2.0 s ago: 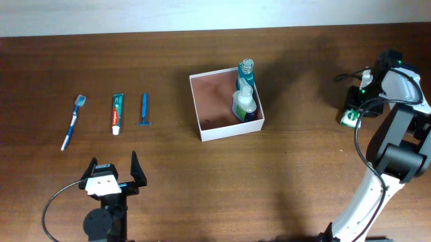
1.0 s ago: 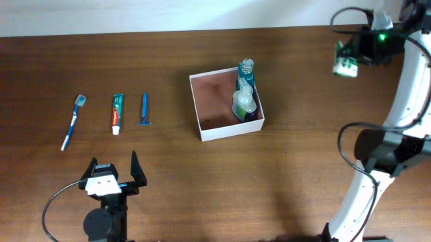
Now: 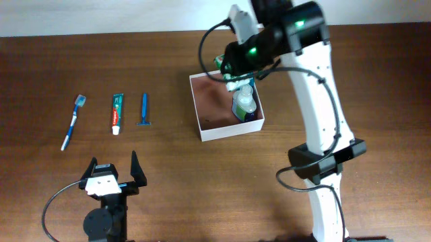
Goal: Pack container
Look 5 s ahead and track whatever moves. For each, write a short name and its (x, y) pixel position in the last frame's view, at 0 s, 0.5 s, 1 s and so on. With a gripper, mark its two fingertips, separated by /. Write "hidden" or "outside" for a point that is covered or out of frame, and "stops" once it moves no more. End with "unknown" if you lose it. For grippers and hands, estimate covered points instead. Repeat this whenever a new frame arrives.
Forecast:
green and white soap box: (232, 73) (221, 81) (217, 86) (213, 90) (214, 94) (221, 92) (223, 91) (223, 95) (220, 95) (217, 95) (216, 96)
robot's right gripper: (222, 71)/(231, 68) (212, 77)/(222, 74) (208, 81)/(217, 78) (205, 86)/(214, 83) (205, 92)/(214, 90) (215, 90)/(225, 88) (215, 87)/(226, 85) (217, 96)/(228, 94) (216, 95)/(229, 92) (213, 88)/(228, 85) (216, 89)/(231, 86)

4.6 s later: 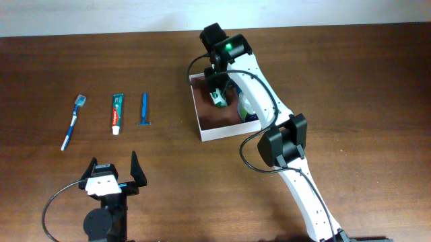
green and white soap box: (216, 95) (215, 97) (213, 98) (208, 102) stops
robot's right gripper: (213, 89)/(229, 85) (215, 90)/(231, 86) (209, 93)/(224, 90) (210, 94)/(225, 91) (217, 93)/(221, 92) (222, 95)/(222, 95) (220, 99)/(220, 99) (216, 101)/(216, 101) (215, 101)/(215, 101) (215, 101)/(216, 101) (210, 81)/(214, 80)

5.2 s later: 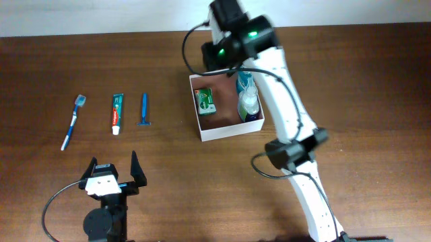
robot's left gripper: (97, 159)/(133, 153) (97, 159)/(133, 153) (92, 154)/(129, 148) (87, 149)/(126, 144) (80, 147)/(119, 142) (79, 116)/(122, 113) (97, 116)/(132, 109) (100, 108)/(134, 101) (88, 120)/(120, 111) (96, 126)/(127, 121) (98, 116)/(127, 112)
robot's right gripper: (208, 59)/(226, 55) (340, 21)/(380, 31) (388, 41)/(425, 58) stops

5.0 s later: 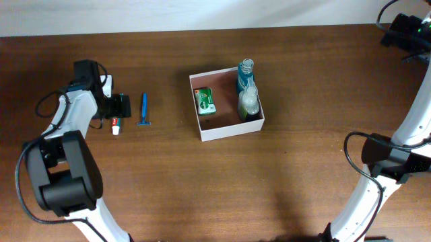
red and teal toothpaste tube: (117, 114) (117, 114) (117, 114) (117, 114) (117, 114) (116, 111) (118, 91) (159, 72) (206, 81) (216, 89) (218, 96)
robot's left gripper: (98, 116)/(127, 112) (100, 116)/(130, 113) (101, 117)/(130, 113) (104, 120)/(133, 116) (106, 119)/(131, 116) (118, 118)/(120, 118) (115, 103)/(116, 103) (163, 69)/(164, 69) (216, 86)/(217, 86) (220, 99)/(221, 99) (221, 98)/(223, 98)

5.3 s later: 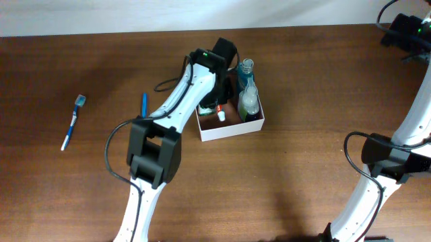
blue disposable razor: (143, 110) (143, 110) (143, 110) (143, 110) hidden (143, 110) (143, 110) (144, 110) (145, 110) (146, 105) (148, 81)
robot's left gripper: (219, 104)/(221, 103) (217, 107)/(223, 106) (216, 107)/(226, 105) (211, 87)/(229, 84) (151, 76)/(182, 71) (123, 93)/(153, 88) (133, 110)/(160, 108) (135, 119)/(162, 116) (141, 115)/(156, 114) (148, 115)/(149, 115) (154, 81)/(156, 81)

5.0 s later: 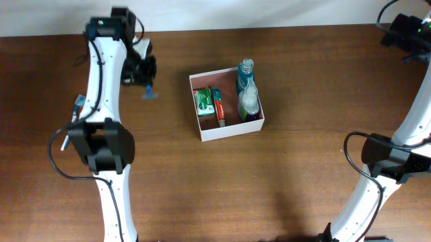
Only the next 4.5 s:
blue disposable razor: (148, 81) (210, 74) (231, 82) (230, 93) (230, 108) stops
robot's left gripper: (154, 81)/(156, 81) (221, 78)/(223, 78) (231, 85)/(233, 84) (228, 95)/(232, 94) (234, 97)/(237, 96) (186, 76)/(202, 70) (101, 96)/(120, 92) (79, 121)/(98, 118) (62, 130)/(81, 127) (68, 132)/(86, 130)

